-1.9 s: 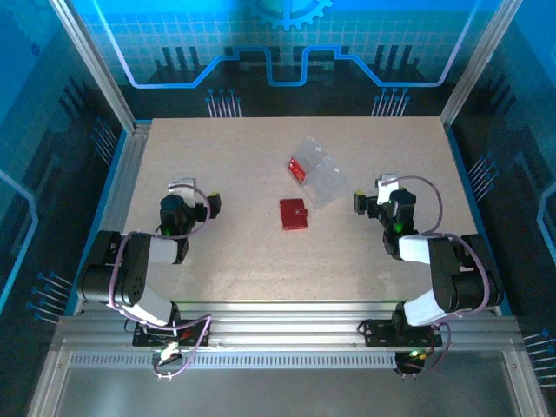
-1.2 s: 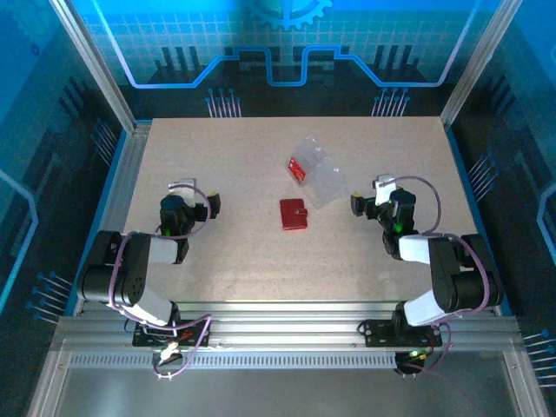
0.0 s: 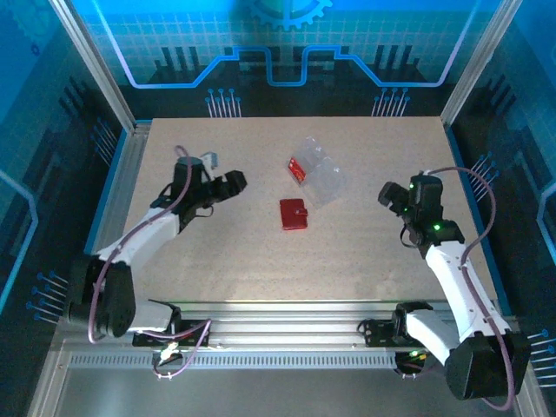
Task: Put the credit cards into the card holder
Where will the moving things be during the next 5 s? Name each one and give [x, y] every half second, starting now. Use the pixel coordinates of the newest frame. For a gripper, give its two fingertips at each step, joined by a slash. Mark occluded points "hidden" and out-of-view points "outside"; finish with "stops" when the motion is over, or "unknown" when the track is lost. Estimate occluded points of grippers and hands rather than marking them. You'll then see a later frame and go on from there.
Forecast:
red leather card holder: [294, 214] [294, 214] [295, 216] [299, 221] [299, 227] [299, 233] [299, 236] stops
robot's left gripper: [226, 186]/[243, 179] [285, 202]/[291, 200] [288, 216]/[293, 215] [294, 224]/[299, 225] [294, 237]/[301, 238] [282, 220]/[287, 218] [284, 222]/[289, 221] [285, 224]/[289, 223] [285, 223]/[288, 222] [291, 223]/[294, 222] [296, 227]/[297, 226]
robot's right gripper: [390, 190]/[417, 205] [355, 218]/[371, 221] [346, 224]/[363, 226] [329, 220]/[352, 219] [325, 223]/[343, 221] [311, 228]/[319, 226] [298, 234]/[307, 231] [298, 235]/[307, 232] [303, 233]/[305, 233] stops

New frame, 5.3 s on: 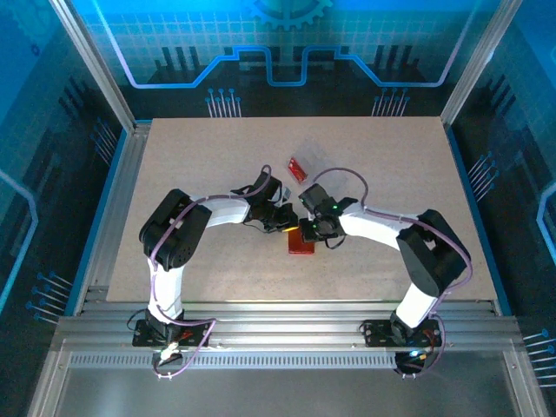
red leather card holder: [301, 238] [303, 238] [303, 238] [303, 238] [303, 238] [303, 238] [303, 238] [312, 238] [314, 236] [302, 237] [297, 238]
robot's left gripper: [296, 227]/[296, 227] [297, 227]/[297, 227] [297, 227]/[298, 227] [297, 227]/[298, 227] [297, 227]/[298, 227] [297, 228]/[298, 227] [297, 228]/[298, 227] [297, 228]/[300, 226] [267, 231]/[274, 227] [245, 239]/[253, 233] [242, 238]/[250, 232]
robot's right gripper: [309, 234]/[309, 234] [331, 235]/[333, 235] [311, 218]/[314, 218] [307, 232]/[314, 233] [308, 233]/[319, 235] [308, 233]/[315, 235] [307, 231]/[313, 232] [306, 232]/[306, 232] [308, 223]/[309, 223] [288, 231]/[293, 230] [269, 246]/[286, 241]

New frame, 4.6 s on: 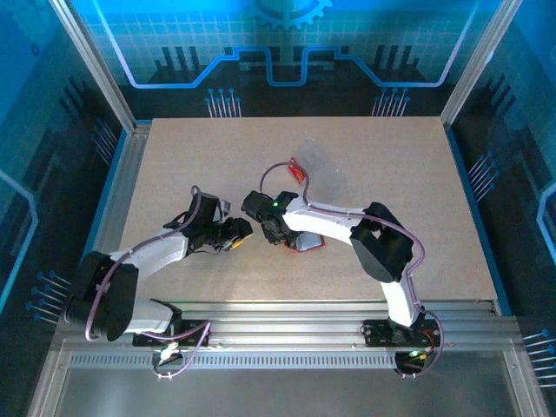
robot's left gripper: [243, 239]/[252, 232] [244, 236]/[251, 231] [273, 229]/[274, 228] [278, 233]/[279, 233] [280, 233]/[281, 232] stops
robot's right gripper: [281, 235]/[289, 232] [270, 244]/[287, 241] [280, 242]/[283, 242] [284, 235]/[293, 235] [295, 226]/[305, 224] [301, 229]/[315, 226] [302, 230]/[313, 227] [299, 231]/[305, 230] [285, 237]/[299, 236] [293, 254]/[309, 252] [294, 248]/[310, 247]

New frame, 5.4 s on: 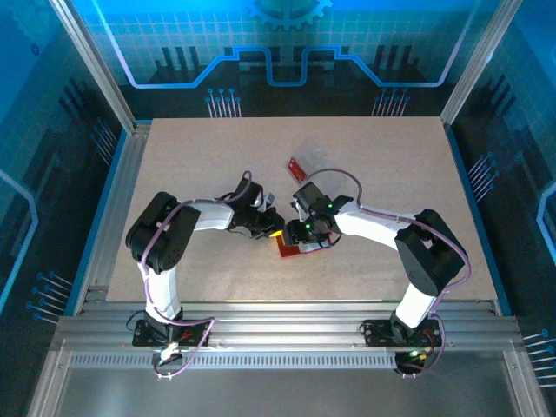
clear plastic card stand: [317, 173] [317, 173] [317, 173] [318, 173] [320, 173] [322, 173] [322, 170] [323, 167] [324, 166] stops
robot's left gripper: [283, 231]/[285, 230] [265, 230]/[268, 226] [261, 228]/[265, 223] [256, 231]/[261, 226] stops
robot's right gripper: [288, 240]/[304, 238] [279, 242]/[294, 240] [275, 238]/[291, 236] [292, 199]/[298, 198] [310, 208]/[314, 208] [317, 203]/[328, 202] [297, 173]/[314, 165] [304, 178]/[317, 168] [304, 177]/[316, 167] [307, 170]/[316, 163] [309, 167]/[314, 163]

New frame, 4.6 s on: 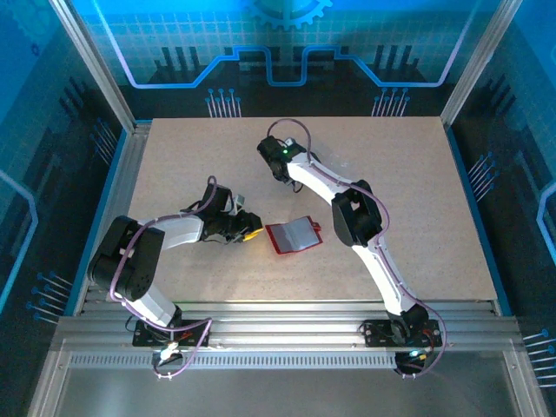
clear plastic card stand: [326, 165] [326, 164] [327, 164] [328, 165] [332, 171] [338, 181] [345, 193] stops
robot's left gripper: [257, 232]/[263, 228] [257, 232]/[263, 228] [257, 232]/[263, 228] [257, 232]/[263, 228] [257, 232]/[263, 228] [257, 231]/[263, 227] [257, 228]/[263, 223] [269, 229]/[275, 226] [274, 230]/[280, 227] stops
robot's right gripper: [307, 169]/[316, 162] [309, 167]/[314, 163] [310, 166]/[312, 165] [307, 162]/[318, 154] [311, 170]/[322, 163] [317, 184]/[328, 178] [318, 193]/[331, 187] [322, 189]/[333, 182] [326, 185]/[335, 179] stops

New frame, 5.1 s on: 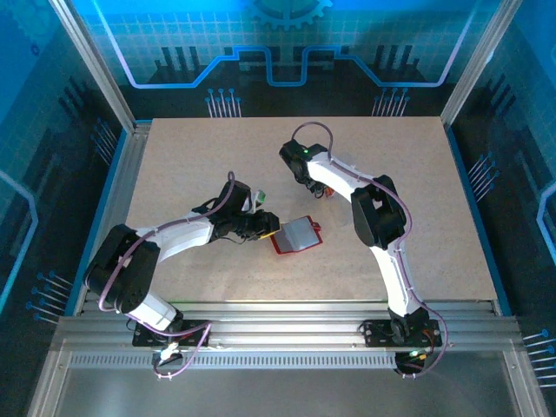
clear plastic card stand: [346, 191] [347, 191] [348, 190] [349, 190] [351, 189] [352, 189] [353, 189] [353, 189] stops
red credit card: [328, 185] [329, 184] [330, 183] [332, 183] [333, 182] [335, 182] [336, 182] [337, 181] stops

